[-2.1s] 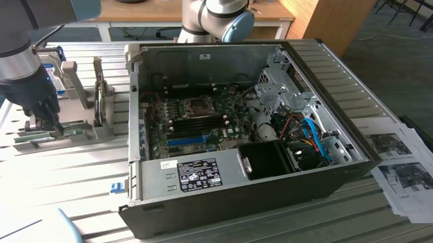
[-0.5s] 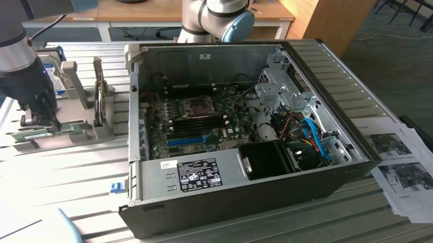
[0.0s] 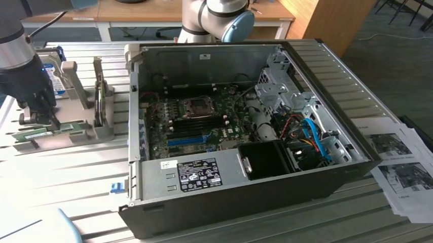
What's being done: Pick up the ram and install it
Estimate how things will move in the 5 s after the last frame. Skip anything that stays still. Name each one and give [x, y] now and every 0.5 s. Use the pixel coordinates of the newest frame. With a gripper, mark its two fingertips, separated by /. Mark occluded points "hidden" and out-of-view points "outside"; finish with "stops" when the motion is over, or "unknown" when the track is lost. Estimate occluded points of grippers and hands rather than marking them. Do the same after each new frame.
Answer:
green RAM stick: [47, 131] [47, 131] [47, 131] [46, 130] [46, 129] [45, 128] [44, 126] [43, 125] [42, 123] [40, 121] [39, 118]
black robot gripper: [53, 130]/[54, 127] [53, 130]/[54, 127] [53, 130]/[54, 127] [53, 130]/[54, 126] [52, 128]/[53, 125] [52, 127]/[52, 123] [50, 125]/[51, 121] [49, 123]/[50, 119] [48, 121]/[49, 118] [46, 119]/[47, 115] [45, 116]/[46, 113]

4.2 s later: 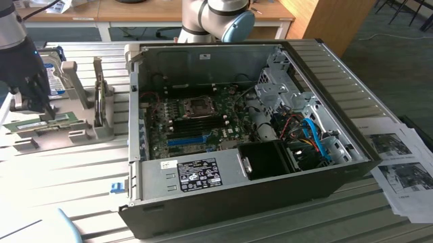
green RAM stick: [41, 122] [40, 120] [38, 118] [37, 115] [34, 109] [32, 105] [31, 103] [30, 101] [28, 98] [27, 96] [26, 95]
black robot gripper: [47, 120]/[48, 117] [46, 118]/[47, 114] [44, 116]/[45, 112] [43, 113]/[44, 110] [39, 107]/[40, 104] [38, 104]/[38, 100] [37, 102]/[37, 98] [36, 99]/[37, 96] [34, 97]/[35, 93] [33, 95]/[34, 91] [32, 92]/[32, 89]

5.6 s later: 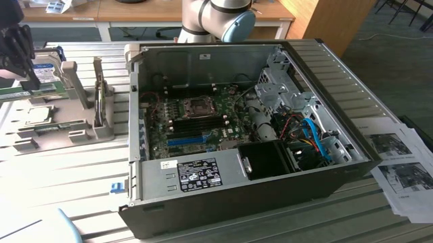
green RAM stick: [25, 92] [24, 89] [23, 87] [22, 85] [21, 83] [20, 81] [19, 79] stops
black robot gripper: [30, 90]/[31, 86] [29, 88]/[30, 84] [29, 86]/[29, 82] [28, 84]/[28, 80] [27, 81]/[28, 78] [26, 80]/[27, 77] [25, 78]/[26, 75] stops

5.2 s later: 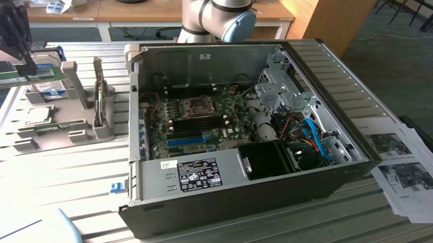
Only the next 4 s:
green RAM stick: [22, 76] [28, 77] [34, 77] [40, 77] [45, 77] [50, 76] [55, 76] [60, 76] [65, 76]
black robot gripper: [27, 75]/[28, 72] [34, 75]/[34, 72] [41, 75]/[41, 71] [47, 74]/[48, 71] [53, 74]/[54, 71] [59, 74]/[60, 70] [65, 73]/[65, 70] [70, 73]/[71, 70] [75, 73]/[76, 70]

